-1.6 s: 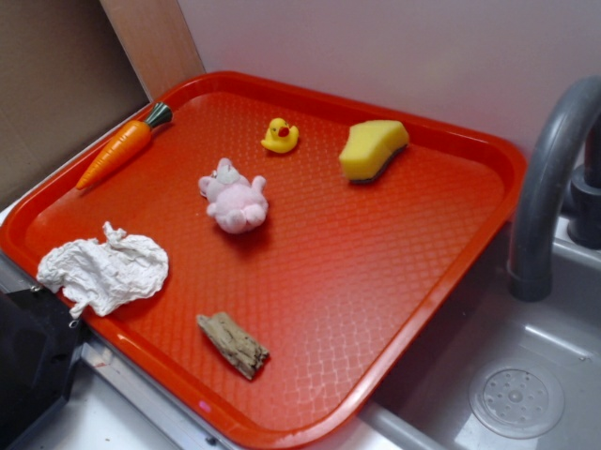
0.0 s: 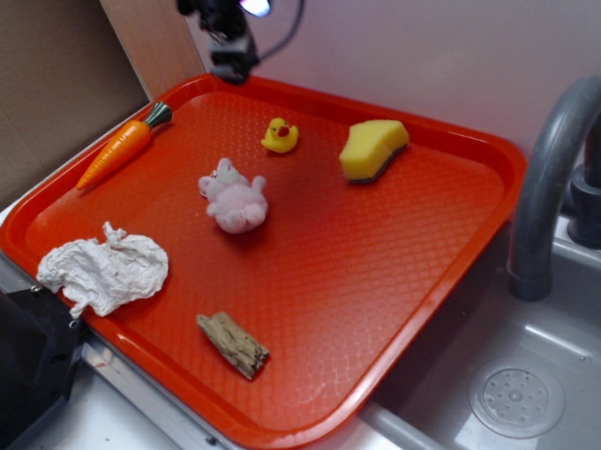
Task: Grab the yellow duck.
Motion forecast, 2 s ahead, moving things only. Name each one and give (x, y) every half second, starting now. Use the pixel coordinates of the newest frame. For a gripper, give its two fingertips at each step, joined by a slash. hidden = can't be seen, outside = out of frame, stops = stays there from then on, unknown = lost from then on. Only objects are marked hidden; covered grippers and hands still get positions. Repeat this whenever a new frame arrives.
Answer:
black robot gripper: (235, 82)/(259, 17) (247, 132)/(289, 77) (254, 177)/(292, 129) (258, 172)/(282, 124) (262, 172)/(273, 125)

